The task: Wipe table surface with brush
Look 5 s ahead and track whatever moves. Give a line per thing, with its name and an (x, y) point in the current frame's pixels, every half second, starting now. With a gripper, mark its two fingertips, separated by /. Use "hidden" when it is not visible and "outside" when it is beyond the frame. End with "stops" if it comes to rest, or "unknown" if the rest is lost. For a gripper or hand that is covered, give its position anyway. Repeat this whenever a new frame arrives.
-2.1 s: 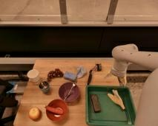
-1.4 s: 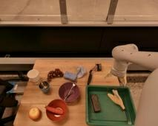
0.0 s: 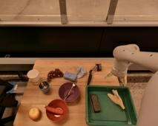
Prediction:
robot's right gripper: (108, 78)/(126, 85) (104, 75)/(122, 81) (94, 68)/(111, 73) (95, 69)/(111, 73) (90, 68)/(105, 74) (86, 69)/(100, 74) (87, 69)/(100, 75) (87, 69)/(100, 75) (87, 70)/(100, 75) (90, 72)/(96, 75) (92, 73)/(95, 74)

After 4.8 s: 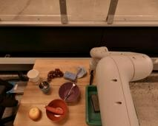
black-handled brush: (95, 73) (98, 72) (100, 72) (95, 70) (91, 70) (97, 73) (99, 71) (98, 71) (96, 72) (97, 69) (94, 65)
robot's right gripper: (92, 73)/(95, 74) (93, 72)/(97, 74) (98, 71)/(102, 73) (93, 67)/(96, 69) (87, 69)/(91, 70) (94, 73)/(98, 75) (97, 70)/(101, 72) (90, 69)/(93, 70) (89, 73)/(93, 74) (94, 70)/(98, 71) (91, 65)/(95, 66)

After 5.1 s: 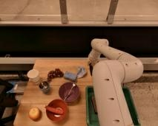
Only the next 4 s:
black-handled brush: (93, 65) (91, 68) (97, 68) (99, 66) (94, 65) (96, 66) (103, 70) (100, 67) (95, 65)
robot's right gripper: (90, 65)/(93, 66) (87, 68)/(91, 69) (94, 69)/(98, 70) (97, 66)/(101, 68) (90, 63)/(93, 65) (90, 66)/(94, 68) (99, 70)/(102, 71) (97, 67)/(101, 68) (89, 65)/(92, 67)

